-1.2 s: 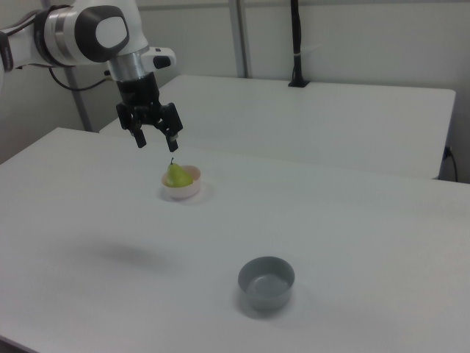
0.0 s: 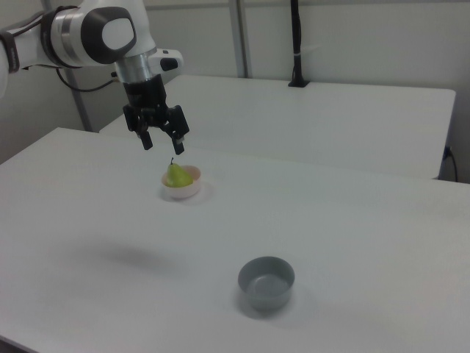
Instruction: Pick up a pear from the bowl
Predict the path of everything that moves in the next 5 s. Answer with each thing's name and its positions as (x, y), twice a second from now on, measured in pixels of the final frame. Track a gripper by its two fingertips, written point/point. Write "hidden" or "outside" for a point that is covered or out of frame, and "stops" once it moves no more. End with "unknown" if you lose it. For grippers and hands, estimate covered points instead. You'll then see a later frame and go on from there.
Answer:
green pear: (178, 177) (178, 177) (178, 177) (178, 177) (178, 177) (178, 177) (178, 177) (178, 177) (179, 177) (180, 177) (178, 161)
gripper: (180, 153)/(151, 149) (179, 152)/(150, 148) (182, 134)/(153, 131) (179, 141)/(150, 139) (184, 165)/(157, 165) (189, 171)/(163, 172) (190, 173)/(165, 172) (191, 177)/(166, 176) (189, 177)/(169, 177) (190, 177)/(169, 177) (189, 163)/(169, 163)

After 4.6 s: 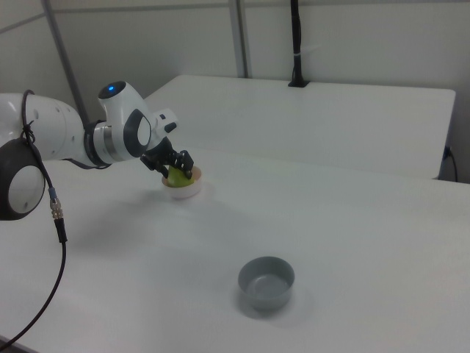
green pear: (180, 176) (177, 155) (195, 148) (222, 161) (244, 180) (246, 184) (248, 187) stops
gripper: (190, 176)/(170, 176) (188, 155)/(167, 155) (197, 143)/(177, 143) (245, 162)/(224, 161) (255, 178)/(234, 176) (258, 183)/(237, 180) (258, 185)/(237, 182) (260, 178)/(236, 175) (243, 143)/(217, 140) (198, 127)/(172, 123) (152, 128)/(122, 123)

